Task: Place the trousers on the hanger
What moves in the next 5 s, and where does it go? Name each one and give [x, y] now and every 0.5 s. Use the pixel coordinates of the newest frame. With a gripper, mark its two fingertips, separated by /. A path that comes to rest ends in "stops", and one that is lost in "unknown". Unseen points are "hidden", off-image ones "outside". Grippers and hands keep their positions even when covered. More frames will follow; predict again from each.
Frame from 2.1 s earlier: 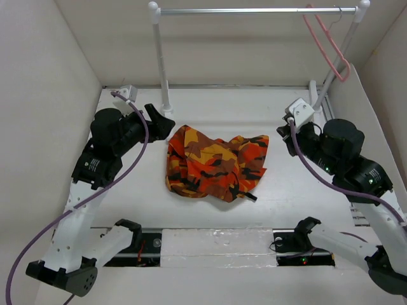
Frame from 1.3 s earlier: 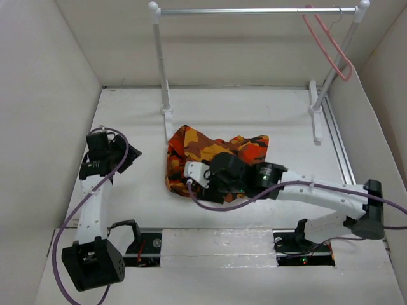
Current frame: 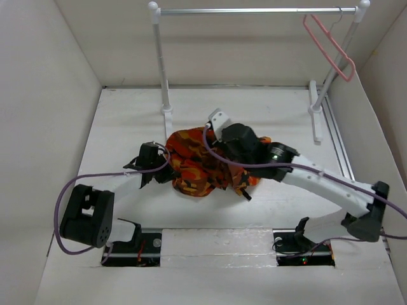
orange camouflage trousers: [214, 161] [209, 147] [203, 138] [212, 152] [232, 152] [232, 151] [230, 149] [228, 147] stops
robot's left gripper: [177, 176]/[178, 175] [133, 127]/[134, 126] [93, 88]/[95, 86] [159, 113]/[175, 109] [160, 140]/[179, 135] [118, 158]/[128, 141] [128, 151]/[130, 149] [103, 102]/[114, 88] [120, 151]/[124, 146] [129, 182]/[136, 171] [132, 180]/[134, 175]
robot's right gripper: [227, 139]/[227, 139] [277, 126]/[277, 126] [304, 112]/[304, 112] [308, 128]/[309, 128] [285, 136]/[285, 136] [223, 189]/[233, 173] [203, 185]/[211, 169] [208, 188]/[216, 172] [221, 172]/[221, 172] [236, 177]/[244, 164] [244, 184]/[252, 171]

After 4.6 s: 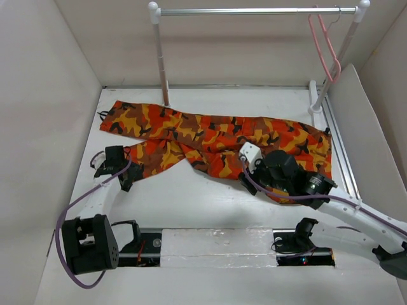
orange camouflage trousers: [226, 148] [226, 148] [226, 149] [222, 151] [219, 153] [219, 153] [219, 153] [217, 152] [222, 148] [223, 147] [219, 150]
robot's left gripper: [130, 183]/[137, 171] [131, 176]/[132, 174] [95, 148]/[97, 146] [79, 172]/[94, 152] [110, 176]/[120, 161] [110, 180]/[118, 166] [103, 174]/[111, 161] [109, 162]/[110, 161] [95, 99]/[96, 96] [90, 124]/[91, 122] [72, 117]/[73, 115]
robot's right gripper: [239, 181]/[248, 168] [245, 184]/[253, 172] [256, 179]/[267, 168] [262, 178]/[273, 168] [259, 172]/[259, 172] [247, 182]/[252, 174] [246, 183]/[251, 175] [249, 178]/[254, 170] [250, 170]/[256, 163] [257, 174]/[269, 164] [251, 178]/[264, 167]

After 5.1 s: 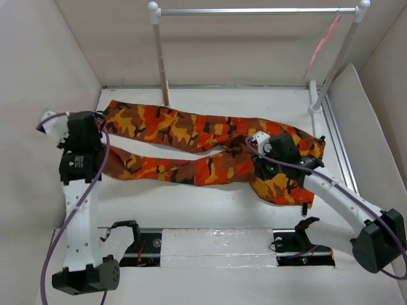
orange camouflage trousers: [218, 152] [218, 152] [218, 152] [218, 151] [218, 151] [219, 150] [231, 140] [227, 141] [221, 142] stops
robot's left gripper: [84, 139]/[86, 137] [97, 133]/[98, 131] [108, 125]/[110, 123] [100, 113]/[102, 111] [107, 125]/[108, 124] [108, 123]/[110, 121] [106, 128]/[108, 126] [109, 103]/[111, 101] [101, 120]/[102, 118] [104, 130]/[106, 128] [103, 128]/[105, 126]
robot's right gripper: [255, 173]/[258, 171] [253, 168]/[265, 162] [302, 157]/[323, 163] [310, 162]/[317, 165] [309, 150]/[324, 156] [320, 144]/[320, 144] [329, 112]/[345, 118] [267, 143]/[280, 142] [263, 155]/[277, 152] [237, 170]/[243, 162] [220, 181]/[227, 168]

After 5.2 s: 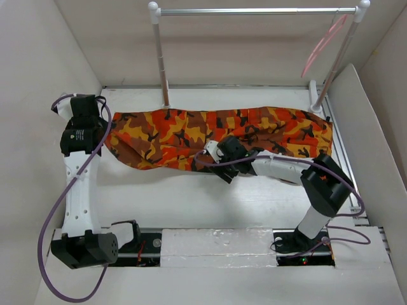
orange camouflage trousers: [223, 141] [222, 140] [223, 140] [223, 140] [223, 139] [223, 139] [223, 139] [223, 139] [222, 141] [221, 146] [222, 149]
robot's left gripper: [101, 130]/[103, 128] [97, 137]/[98, 135] [99, 139]/[101, 138] [96, 142]/[110, 130] [103, 179]/[110, 165] [98, 176]/[104, 162] [98, 169]/[102, 161] [98, 165]/[101, 161] [97, 168]/[98, 166] [70, 170]/[72, 168] [96, 147]/[97, 145]
robot's right gripper: [223, 177]/[229, 166] [236, 157]/[236, 157] [233, 138]/[233, 137] [232, 147]/[233, 145] [234, 170]/[240, 162] [240, 180]/[246, 173] [239, 182]/[245, 175] [236, 184]/[242, 176] [238, 182]/[247, 172] [247, 193]/[258, 182] [274, 181]/[287, 182]

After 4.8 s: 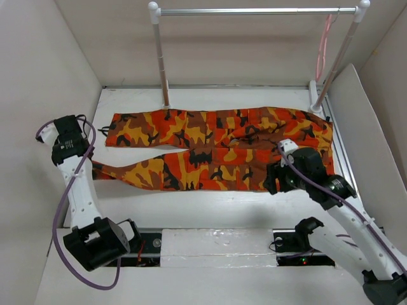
orange camouflage trousers: [221, 149] [223, 149] [224, 149] [224, 150] [224, 150] [224, 150] [225, 150] [230, 153] [232, 148] [230, 140] [228, 133]
robot's left gripper: [83, 161]/[84, 159] [105, 136]/[107, 134] [113, 137]/[115, 135] [115, 142]/[117, 141] [112, 148]/[114, 146] [113, 147]/[115, 146] [113, 145]/[114, 143] [90, 132]/[92, 130] [91, 130]/[93, 128] [93, 129]/[94, 127] [104, 108]/[105, 107]
robot's right gripper: [263, 184]/[277, 179] [307, 178]/[319, 186] [326, 190]/[336, 201] [322, 181]/[333, 191] [326, 180]/[329, 182] [319, 173]/[330, 183] [320, 174]/[323, 177] [345, 182]/[345, 182] [353, 172]/[353, 172] [346, 136]/[346, 136] [335, 118]/[337, 118]

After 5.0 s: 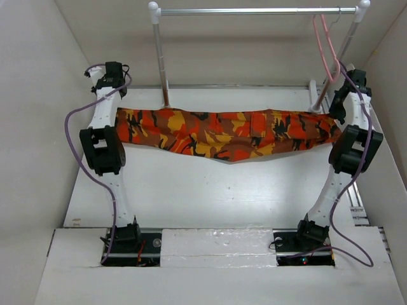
orange camouflage trousers: [228, 133] [225, 133] [224, 133] [224, 133] [223, 134] [222, 134] [219, 145] [215, 157] [213, 160] stops
robot's left gripper: [104, 108]/[105, 107] [97, 114]/[115, 101] [103, 148]/[114, 133] [116, 148]/[125, 135] [120, 143]/[121, 142] [116, 145]/[117, 143] [104, 156]/[105, 155] [84, 170]/[96, 154] [195, 136]/[206, 134] [187, 157]/[194, 156] [149, 150]/[156, 147]
robot's right gripper: [335, 118]/[337, 118] [329, 117]/[345, 122] [309, 131]/[316, 132] [320, 118]/[341, 125] [313, 125]/[314, 125] [280, 151]/[293, 157] [285, 154]/[285, 154] [282, 168]/[298, 172] [304, 136]/[320, 139] [306, 141]/[306, 141] [297, 139]/[302, 141]

